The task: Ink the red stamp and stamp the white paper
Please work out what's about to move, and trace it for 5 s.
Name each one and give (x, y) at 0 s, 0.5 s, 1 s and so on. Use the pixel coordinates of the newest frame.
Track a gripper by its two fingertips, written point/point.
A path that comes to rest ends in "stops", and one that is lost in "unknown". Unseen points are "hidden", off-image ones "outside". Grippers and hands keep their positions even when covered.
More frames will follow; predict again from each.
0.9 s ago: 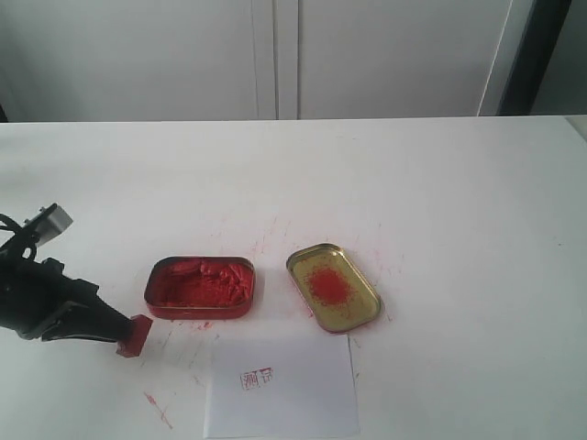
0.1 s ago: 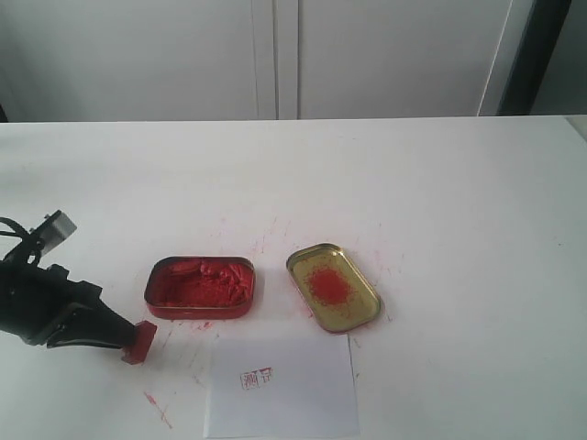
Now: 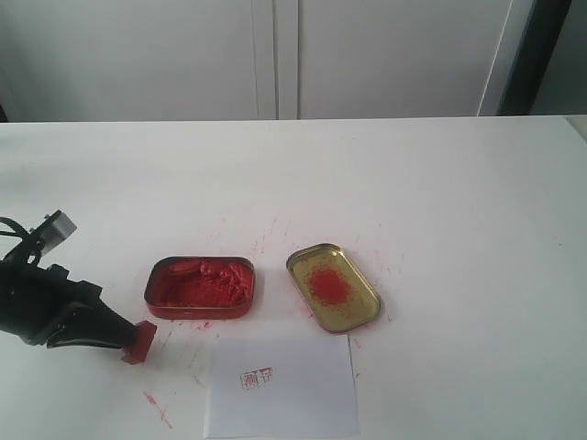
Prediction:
red stamp: (127, 339) (127, 339) (127, 346) (122, 348) stops
robot's left gripper: (123, 344)/(132, 339) (123, 344)/(133, 339) (124, 351)/(133, 346) (115, 355)/(141, 339) (83, 323)/(120, 311) (74, 280)/(110, 270) (93, 275)/(96, 274) (69, 262)/(72, 262) outside outside outside

